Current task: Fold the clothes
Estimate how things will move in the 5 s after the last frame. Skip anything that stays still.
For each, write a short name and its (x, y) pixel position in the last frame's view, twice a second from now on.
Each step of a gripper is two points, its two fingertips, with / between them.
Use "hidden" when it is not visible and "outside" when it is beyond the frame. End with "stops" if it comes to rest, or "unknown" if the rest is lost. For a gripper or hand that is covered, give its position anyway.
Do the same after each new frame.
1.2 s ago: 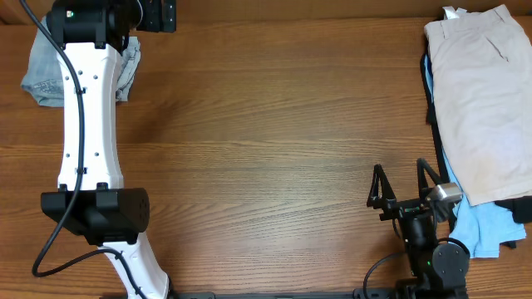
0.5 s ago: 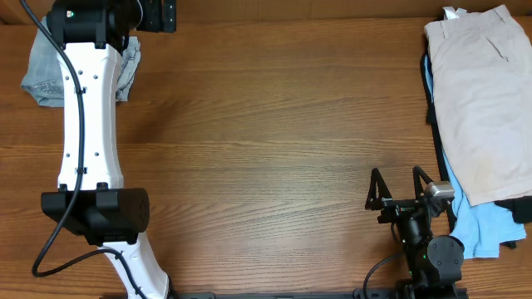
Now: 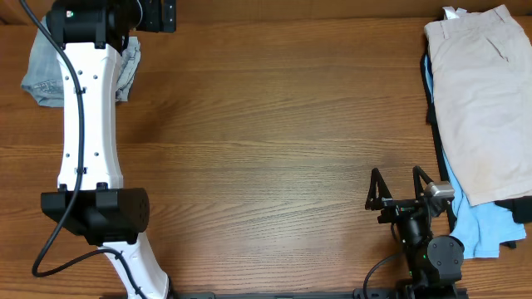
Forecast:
robot's left gripper: (121, 3)/(170, 7) (119, 4)/(168, 8) (93, 7)/(152, 13) (109, 144)/(163, 147) (135, 171)/(181, 174) (151, 174)/(195, 181) stops

